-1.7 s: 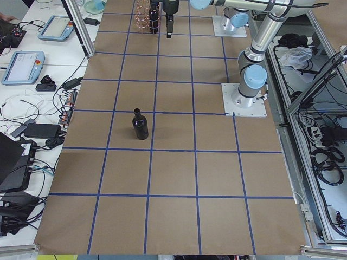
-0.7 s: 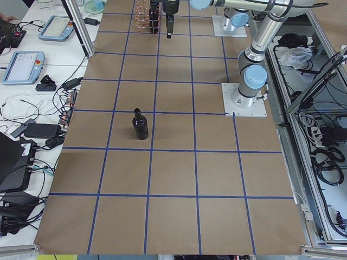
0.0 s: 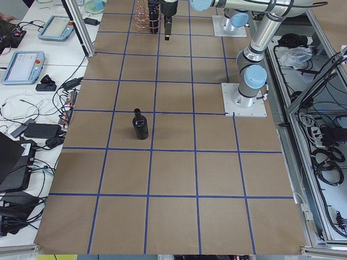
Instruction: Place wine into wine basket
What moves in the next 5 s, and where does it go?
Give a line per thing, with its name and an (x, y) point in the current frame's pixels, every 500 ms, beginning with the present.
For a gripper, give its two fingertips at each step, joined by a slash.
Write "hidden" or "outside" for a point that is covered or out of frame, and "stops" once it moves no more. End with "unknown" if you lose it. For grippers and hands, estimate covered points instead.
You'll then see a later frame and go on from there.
robot's left gripper: (167, 40)/(167, 29) (161, 60)/(161, 48) (158, 86)/(159, 71) (149, 107)/(151, 91) (140, 119)/(142, 103) (136, 117)/(139, 103) (135, 119)/(137, 105) (137, 121)/(139, 109) (137, 121)/(139, 110) (138, 121)/(140, 112) (139, 119)/(140, 114)

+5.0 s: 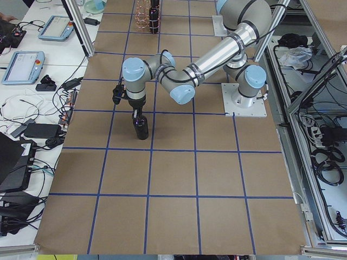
dark wine bottle: (140, 125) (138, 106) (138, 87) (147, 67) (155, 56) (164, 57) (174, 59) (178, 60) (179, 60) (181, 61) (184, 62)
robot's left gripper: (139, 119)/(140, 114) (136, 103)/(138, 98) (135, 74)/(136, 70) (143, 51)/(143, 47) (158, 45)/(157, 42) (171, 50)/(170, 46) (177, 50)/(176, 46) (178, 51)/(177, 48) (178, 51)/(178, 48) (179, 51)/(179, 48) (182, 52)/(181, 46)

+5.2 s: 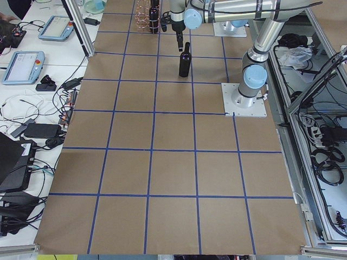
robot's left gripper: (181, 51)/(180, 44) (178, 44)/(177, 34) (167, 45)/(167, 34) (161, 63)/(162, 50) (161, 73)/(163, 61) stops
robot's right gripper: outside outside outside (173, 13)/(175, 5) (182, 35)/(184, 26) (185, 46)/(187, 36) (185, 50)/(186, 41) (184, 49)/(185, 45) (182, 44)/(183, 41) (171, 11)/(172, 8) outside

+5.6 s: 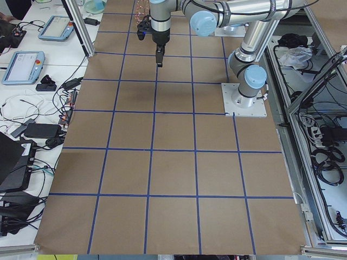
robot's left gripper: (160, 66)/(163, 53) (162, 54)/(164, 42) (166, 43)/(166, 31) (167, 39)/(167, 28) stops

